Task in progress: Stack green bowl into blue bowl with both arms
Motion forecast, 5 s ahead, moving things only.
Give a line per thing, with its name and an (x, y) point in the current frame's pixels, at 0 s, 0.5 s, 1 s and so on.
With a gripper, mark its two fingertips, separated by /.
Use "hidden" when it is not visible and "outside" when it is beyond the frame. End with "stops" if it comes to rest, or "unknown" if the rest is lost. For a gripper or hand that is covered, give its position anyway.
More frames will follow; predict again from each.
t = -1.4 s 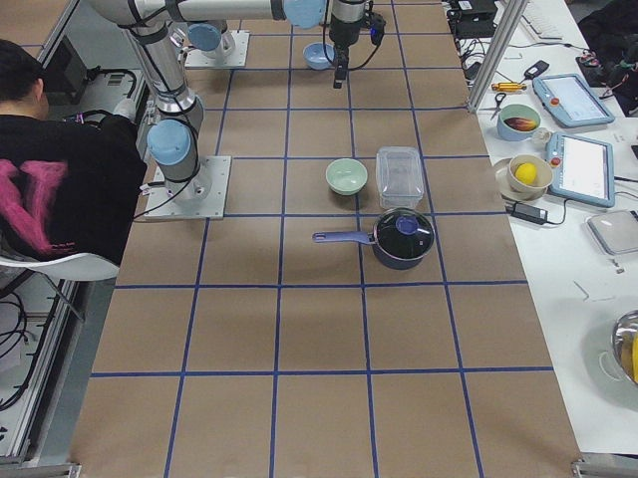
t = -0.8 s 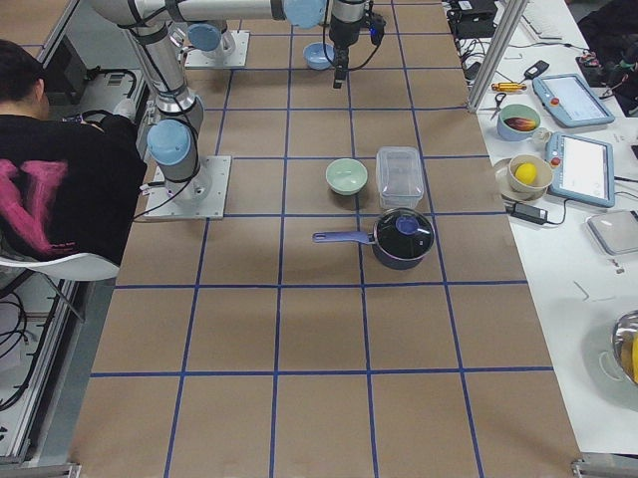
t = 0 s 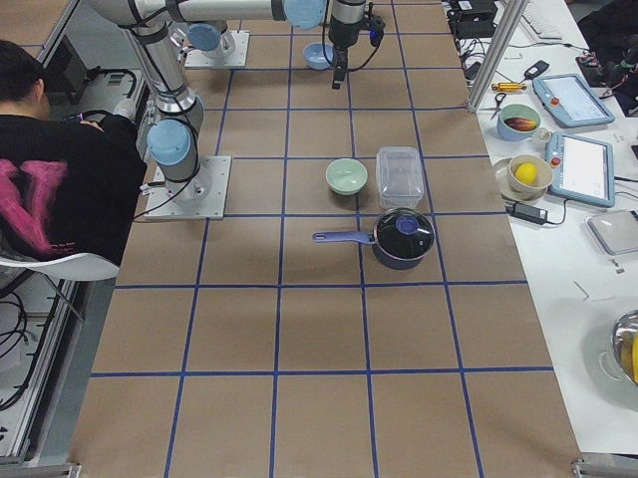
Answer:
green bowl: (346, 176) (346, 176) (346, 176) (346, 176) (346, 176) (346, 176) (347, 175) (353, 163) hidden hidden (352, 94)
blue bowl: (319, 56) hidden hidden (319, 56) (328, 67) (337, 79) (346, 90) hidden hidden hidden (353, 107)
left gripper: outside outside outside (318, 73)/(319, 68) (328, 80)/(328, 76) (338, 89)/(339, 85) (348, 98)/(348, 95) (351, 107)/(351, 104) (360, 81)/(360, 76) outside outside
right gripper: (335, 90)/(337, 85) (344, 120)/(346, 114) (349, 152)/(351, 145) (346, 188)/(349, 181) (346, 191)/(348, 185) (346, 191)/(348, 186) (347, 190)/(348, 186) (354, 181)/(355, 178) (357, 168)/(358, 165) (357, 137)/(358, 134) (354, 109)/(355, 106)

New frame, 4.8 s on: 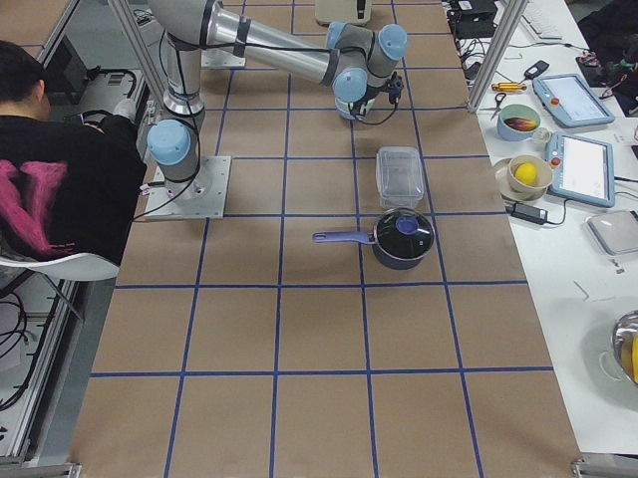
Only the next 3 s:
right gripper: (355, 113)/(356, 110) (353, 103)/(354, 100) (353, 106)/(354, 102) (354, 112)/(356, 107) (351, 109)/(353, 104) (340, 101)/(341, 96) (330, 94)/(331, 89)

